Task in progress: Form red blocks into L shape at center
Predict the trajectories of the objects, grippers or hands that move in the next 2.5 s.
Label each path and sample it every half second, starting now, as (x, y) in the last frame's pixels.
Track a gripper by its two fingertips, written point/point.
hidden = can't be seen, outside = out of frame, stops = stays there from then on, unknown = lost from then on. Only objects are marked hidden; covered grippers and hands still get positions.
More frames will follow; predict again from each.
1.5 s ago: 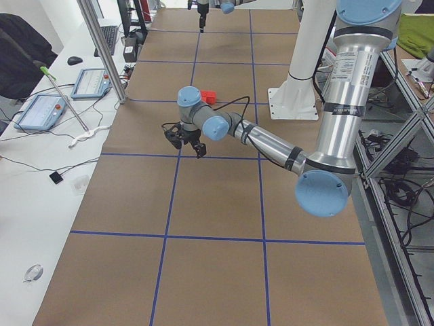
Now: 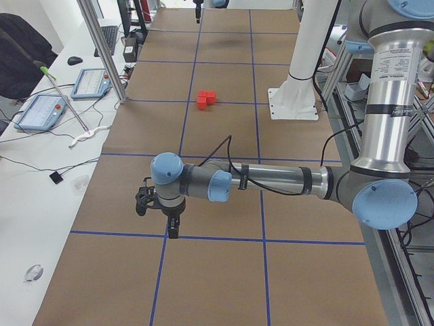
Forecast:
robot's left gripper: (176, 235)/(177, 211) (179, 231)/(180, 208) (178, 229)/(179, 205) (176, 223)/(177, 200) stops
robot's right gripper: (199, 24)/(200, 18) (197, 22)/(197, 16) (201, 21)/(201, 15) (204, 19)/(204, 13) (206, 16)/(207, 11) (208, 13)/(209, 8)

